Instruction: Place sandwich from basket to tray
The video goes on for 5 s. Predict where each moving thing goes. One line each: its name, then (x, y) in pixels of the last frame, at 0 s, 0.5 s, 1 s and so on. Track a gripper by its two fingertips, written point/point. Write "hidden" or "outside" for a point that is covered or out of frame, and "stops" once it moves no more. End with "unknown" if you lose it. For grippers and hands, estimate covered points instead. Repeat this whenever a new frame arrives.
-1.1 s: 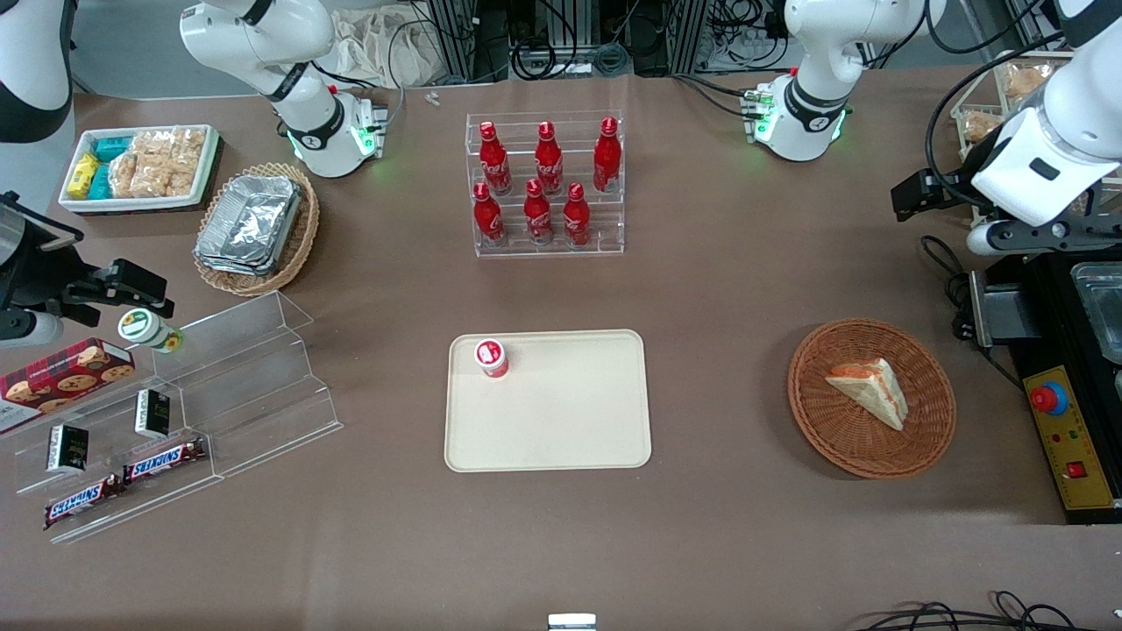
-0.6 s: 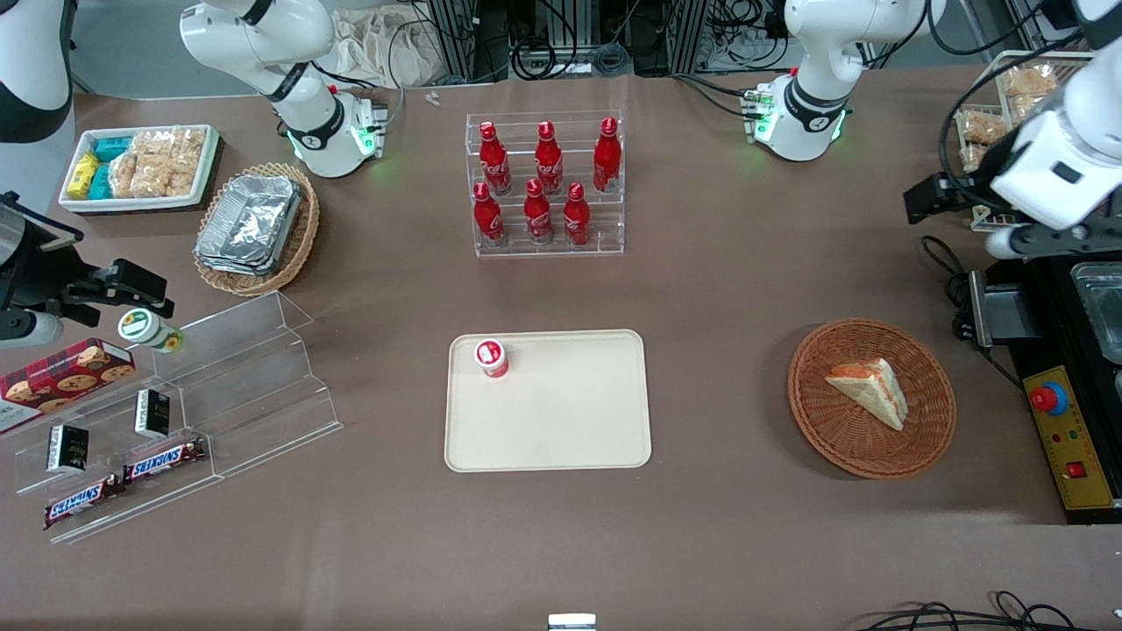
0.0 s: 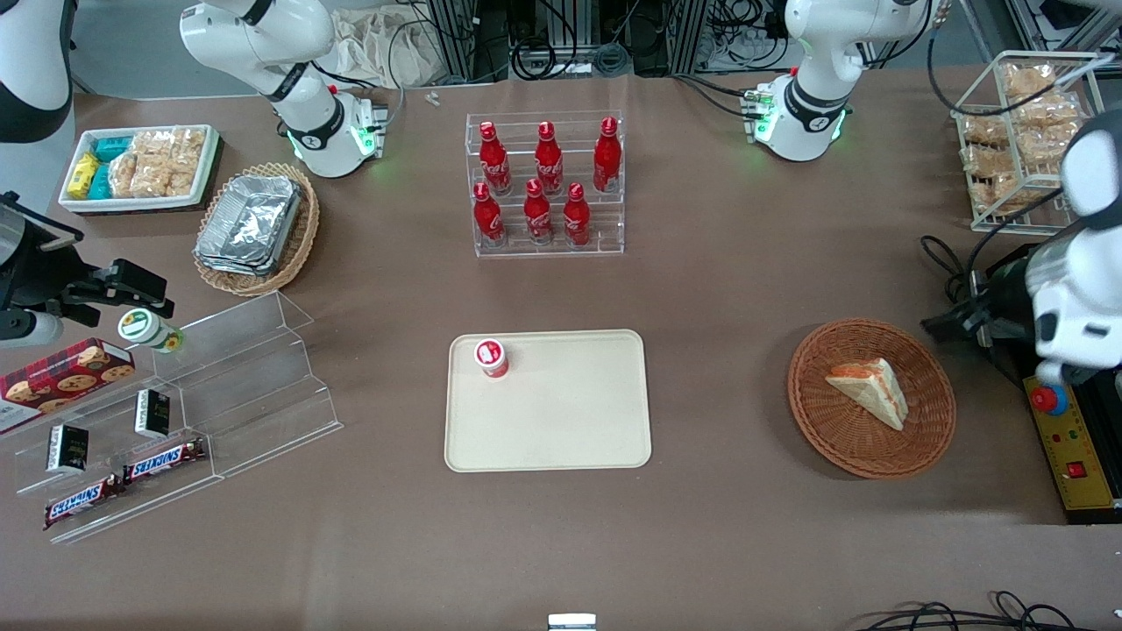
triangular sandwich: (871, 389) (871, 389) (871, 389) (884, 383) (878, 360) (754, 351) (650, 377) (629, 390) stops
gripper: (927, 333)/(975, 299) (888, 396)/(916, 355) (867, 399)/(892, 360) (875, 393)/(887, 376) (899, 343)/(909, 338) (743, 336)/(754, 335) (637, 357)/(647, 358) (623, 378)/(633, 378) (607, 387)/(653, 387) (713, 353)/(776, 350) (825, 283)/(896, 287)

